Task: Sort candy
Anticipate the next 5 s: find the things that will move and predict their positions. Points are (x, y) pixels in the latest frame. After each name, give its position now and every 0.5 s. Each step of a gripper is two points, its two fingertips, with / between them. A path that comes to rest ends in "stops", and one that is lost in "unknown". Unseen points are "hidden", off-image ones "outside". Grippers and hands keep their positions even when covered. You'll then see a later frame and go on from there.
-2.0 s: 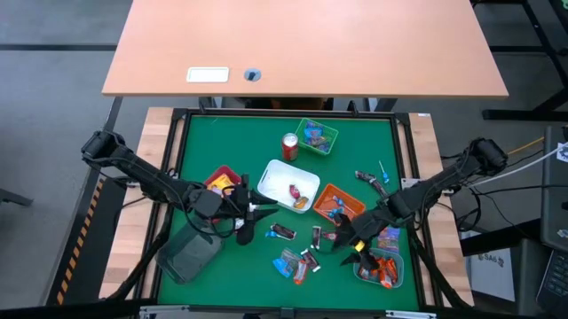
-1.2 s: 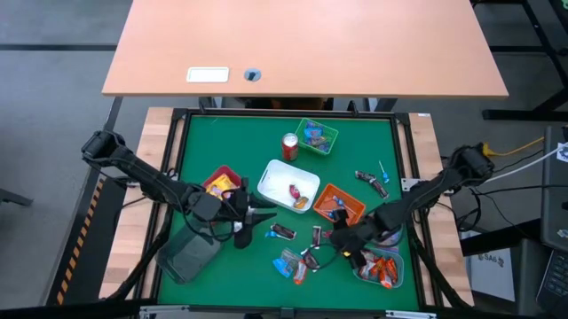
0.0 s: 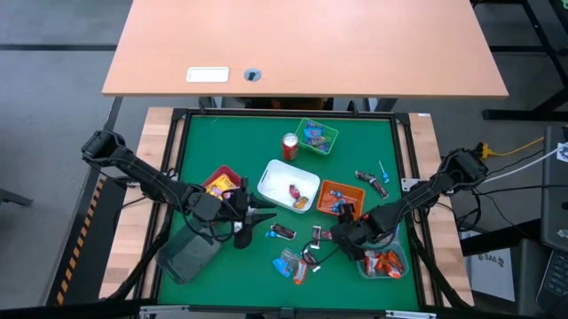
pink wrapped candy: (329, 235) (327, 236) (326, 238) (317, 236) (298, 205) (283, 193) (271, 188) stops
robot's left gripper: (277, 208)/(277, 215) (277, 208)/(277, 215) (277, 208)/(277, 215) (277, 208)/(277, 215) (277, 208)/(277, 215) (277, 208)/(277, 215) (277, 207)/(277, 214) (278, 197)/(279, 204) (279, 189)/(280, 195) stops
robot's right gripper: (340, 242)/(337, 228) (339, 238)/(338, 233) (338, 239)/(338, 239) (331, 239)/(331, 239) (310, 204)/(310, 204) (302, 184)/(301, 181) (316, 176)/(315, 168) (350, 159)/(354, 152) (373, 165)/(378, 160) (378, 168)/(384, 165) (381, 170)/(387, 167)

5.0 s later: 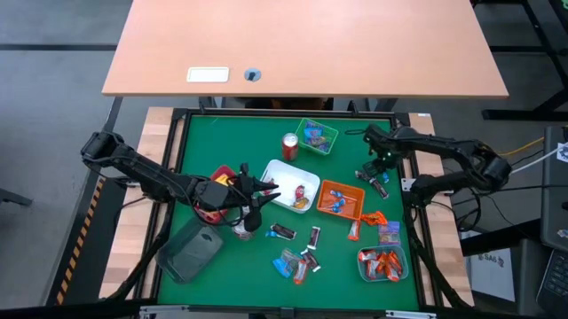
blue lollipop: (384, 174) (384, 174) (383, 171) (366, 179) (348, 188) (347, 197) (348, 198) (352, 203) stops
robot's right gripper: (381, 170)/(387, 167) (382, 173)/(385, 172) (378, 167)/(379, 166) (361, 163)/(361, 163) (347, 185)/(347, 185) (344, 195)/(344, 194) (344, 195)/(344, 193) (347, 199)/(348, 191) (369, 210)/(370, 201) (378, 218)/(379, 208) (374, 221)/(374, 211)

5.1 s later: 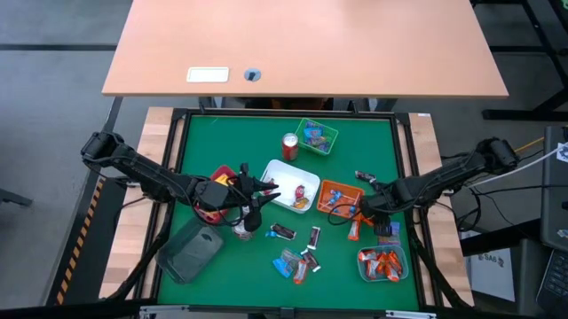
orange wrapped candy: (370, 219) (368, 220) (365, 222) (370, 243) (383, 263) stops
robot's right gripper: (374, 221)/(374, 211) (373, 219)/(373, 219) (370, 221)/(370, 220) (373, 241)/(373, 240) (384, 261)/(384, 260) (390, 263)/(389, 259) (388, 239)/(387, 230) (370, 180)/(374, 173) (365, 175)/(368, 168) (366, 180)/(368, 173) (368, 183)/(370, 176)

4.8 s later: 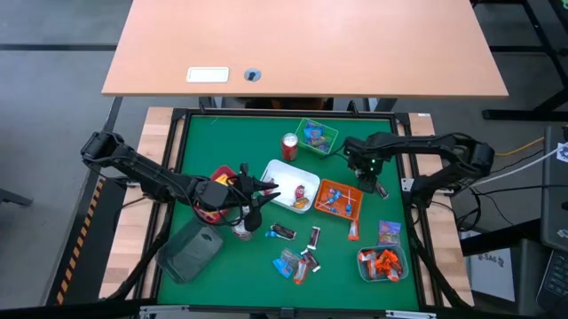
dark chocolate bar: (365, 176) (365, 176) (364, 173) (362, 167) (361, 162) (348, 154) (330, 147) (314, 151) (301, 160) (298, 161) (295, 162)
robot's left gripper: (279, 187)/(281, 193) (279, 187)/(281, 193) (279, 187)/(281, 193) (279, 187)/(281, 193) (280, 178)/(282, 184) (281, 159)/(284, 165) (284, 153)/(286, 159) (285, 138)/(290, 147) (293, 147)/(297, 157) (295, 152)/(298, 162) (296, 153)/(297, 161)
robot's right gripper: (367, 181)/(369, 174) (368, 184)/(371, 177) (370, 182)/(371, 179) (371, 178)/(372, 175) (367, 169)/(368, 166) (362, 163)/(363, 159) (330, 150)/(330, 147) (312, 156)/(312, 152) (300, 167)/(299, 163) (293, 165)/(292, 161) (293, 165)/(292, 161)

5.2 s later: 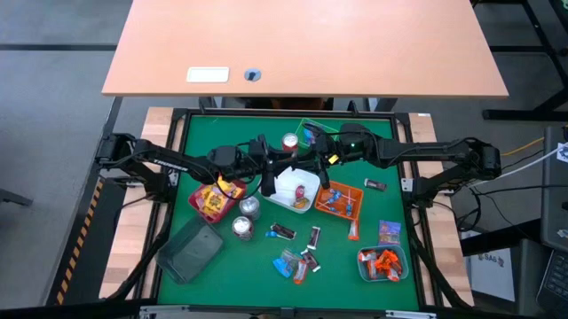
dark chocolate bar: (294, 162) (293, 161) (258, 194) (217, 227) (198, 247) (206, 251) stops
robot's left gripper: (296, 155)/(297, 160) (296, 156)/(296, 158) (267, 187)/(267, 189) (217, 236)/(217, 236) (195, 242)/(197, 242) (204, 234)/(210, 236) (254, 197)/(255, 203) (293, 207)/(293, 217) (300, 226)/(299, 235) (295, 230)/(294, 238) (288, 227)/(286, 236)
robot's right gripper: (293, 165)/(292, 161) (293, 168)/(292, 159) (319, 173)/(318, 159) (338, 174)/(338, 161) (343, 175)/(343, 162) stops

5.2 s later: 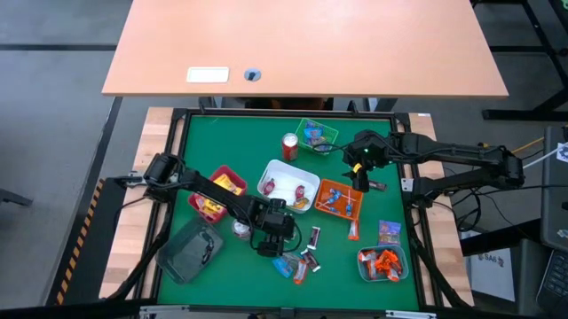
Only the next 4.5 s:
dark chocolate bar: hidden hidden hidden (303, 226) hidden hidden hidden hidden hidden (197, 257)
robot's left gripper: (285, 228)/(283, 236) (284, 227)/(282, 233) (284, 229)/(284, 231) (297, 229)/(297, 231) (280, 227)/(280, 229) (223, 248)/(224, 250) (197, 257)/(199, 259) (192, 247)/(196, 253) (211, 249)/(216, 256) (271, 252)/(273, 261)

